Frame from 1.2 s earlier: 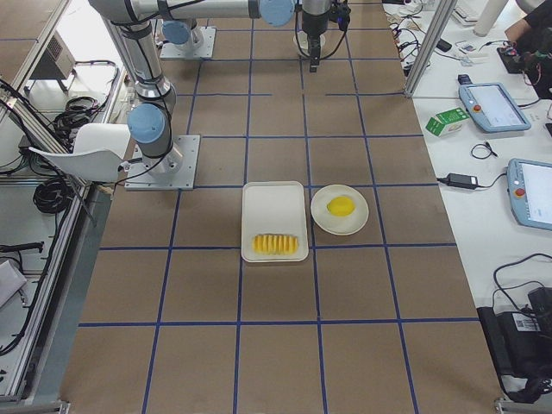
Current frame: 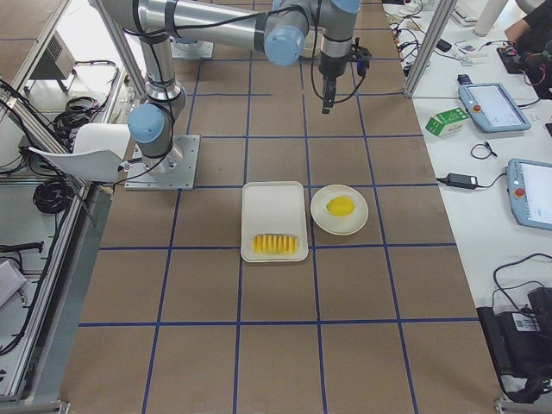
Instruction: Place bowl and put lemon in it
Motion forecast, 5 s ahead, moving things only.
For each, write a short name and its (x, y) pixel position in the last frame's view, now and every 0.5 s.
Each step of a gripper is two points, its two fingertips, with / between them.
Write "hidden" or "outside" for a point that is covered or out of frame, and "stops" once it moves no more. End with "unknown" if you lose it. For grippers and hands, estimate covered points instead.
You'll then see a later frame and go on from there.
yellow lemon: (341, 206) (341, 206) (341, 206) (341, 206) (338, 194) (333, 175) (329, 148) (327, 110) (316, 70) (309, 61) (308, 68)
white bowl: hidden hidden (309, 43) (310, 41) hidden hidden hidden (310, 85) stops
robot's left gripper: (311, 9)/(313, 17) (309, 29)/(310, 37) (307, 36)/(308, 42) (309, 37)/(309, 37) (310, 39)/(310, 39) (309, 62)/(309, 62) (308, 76)/(308, 76) (315, 54)/(317, 61) (308, 16)/(309, 26) outside outside
robot's right gripper: (326, 92)/(326, 111) (333, 145)/(337, 168) (340, 174)/(348, 197) (338, 194)/(345, 216) (336, 200)/(342, 216) (337, 185)/(341, 200) (323, 145)/(326, 161) (323, 108)/(326, 122) (314, 66)/(315, 77) (306, 56)/(307, 65) (309, 71)/(310, 80)

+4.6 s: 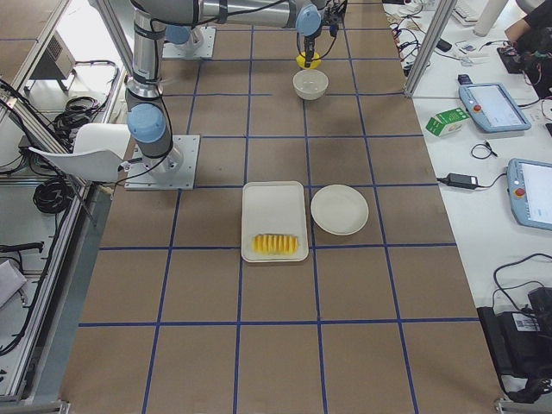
yellow lemon: (308, 59) (309, 69) (309, 79) (310, 84) stops
robot's right gripper: (307, 57)/(307, 67) (310, 73)/(310, 82) (307, 80)/(308, 89) (309, 72)/(310, 86) (306, 41)/(307, 56) (299, 31)/(299, 46) (307, 49)/(308, 66) (305, 51)/(306, 68) stops

